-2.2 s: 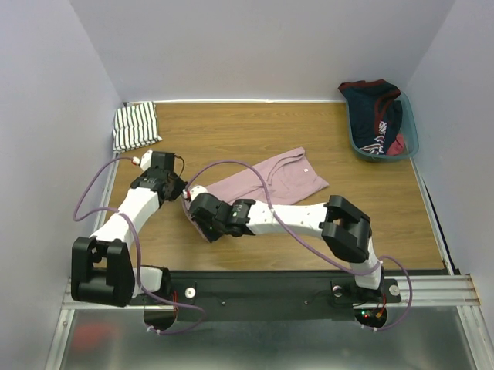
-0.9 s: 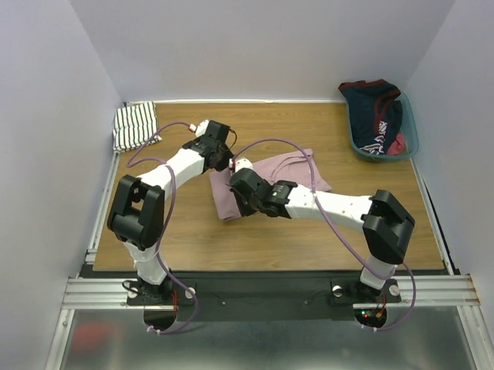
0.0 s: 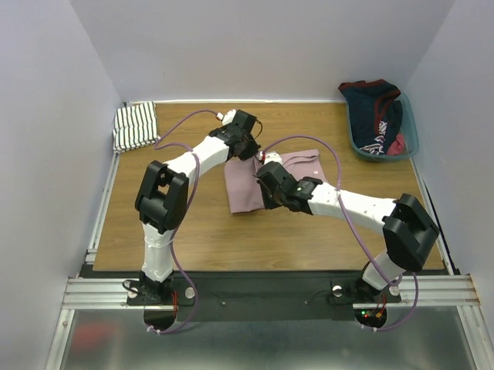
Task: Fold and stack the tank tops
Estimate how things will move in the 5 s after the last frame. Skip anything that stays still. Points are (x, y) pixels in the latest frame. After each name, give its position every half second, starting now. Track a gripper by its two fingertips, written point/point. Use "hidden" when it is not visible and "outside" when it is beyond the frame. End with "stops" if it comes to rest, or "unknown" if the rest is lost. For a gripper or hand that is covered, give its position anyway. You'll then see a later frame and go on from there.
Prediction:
pink tank top: (272, 182) (277, 180) (278, 180) (279, 180) (282, 180) (283, 180) (283, 180) (283, 180) (283, 180) (283, 180) (280, 184)
robot's left gripper: (256, 153)/(256, 153) (265, 154)/(269, 151) (254, 146)/(265, 139) (224, 162)/(232, 156) (230, 165)/(236, 162) (230, 164)/(234, 162) (225, 167)/(226, 166) (221, 167)/(229, 162) (226, 170)/(234, 165) (223, 169)/(232, 164) (222, 188)/(231, 182)
robot's right gripper: (266, 200)/(266, 200) (279, 199)/(284, 198) (284, 193)/(298, 192) (255, 189)/(266, 187) (235, 208)/(242, 206) (235, 212)/(243, 209) (231, 213)/(243, 207) (228, 201)/(237, 197) (232, 205)/(240, 201) (239, 209)/(240, 209) (239, 215)/(239, 215)

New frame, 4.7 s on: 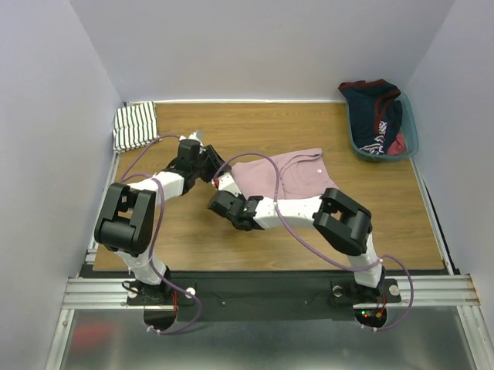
pink tank top: (283, 180) (278, 186) (277, 188) (275, 189) (261, 195) (236, 195) (245, 190) (258, 189) (264, 189) stops
robot's left gripper: (223, 173)/(231, 168) (221, 194)/(231, 188) (216, 192)/(223, 187) (221, 191)/(224, 188) (205, 187)/(205, 187) (195, 164)/(195, 164) (236, 154)/(236, 154) (271, 159)/(271, 159) (273, 159)/(284, 155) (239, 165)/(248, 160) (241, 177)/(249, 173)
robot's right gripper: (241, 212)/(241, 212) (234, 215)/(234, 215) (236, 222)/(236, 222) (235, 224)/(235, 224) (215, 232)/(215, 232) (195, 224)/(195, 224) (235, 206)/(235, 206) (270, 212)/(270, 212) (285, 215)/(296, 214) (284, 169)/(289, 169) (278, 159)/(288, 160)

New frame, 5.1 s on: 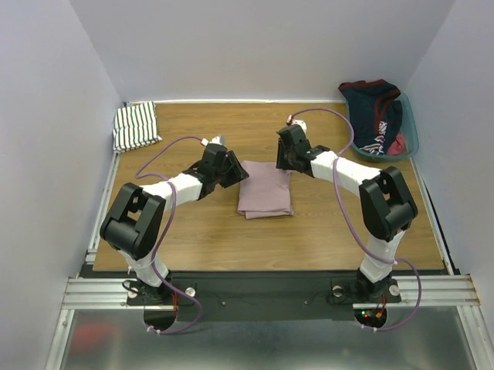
pink tank top: (265, 190) (265, 190) (266, 190) (266, 190) (269, 193) (267, 192) (262, 188) (219, 161) (175, 135) (161, 127) (154, 124)
robot's left gripper: (240, 179)/(249, 175) (239, 190)/(247, 186) (236, 191)/(248, 187) (239, 184)/(252, 181) (243, 186)/(255, 182) (252, 186)/(257, 184) (244, 178)/(245, 177) (183, 146)/(184, 146) (154, 113)/(155, 113) (144, 101)/(145, 101) (126, 102)/(126, 101)
robot's right gripper: (280, 163)/(287, 163) (288, 176)/(294, 177) (289, 164)/(301, 167) (276, 195)/(284, 196) (283, 210)/(291, 210) (281, 210)/(292, 210) (266, 187)/(290, 187) (259, 182)/(282, 180) (255, 190)/(278, 187) stops

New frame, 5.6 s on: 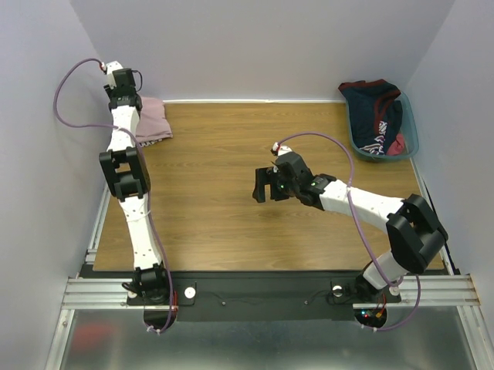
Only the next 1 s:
robot's left gripper: (117, 106)/(126, 102) (127, 114)/(149, 102) (221, 177)/(247, 177)
robot's right gripper: (253, 195)/(276, 191) (255, 189)/(278, 186) (281, 187)/(304, 187)

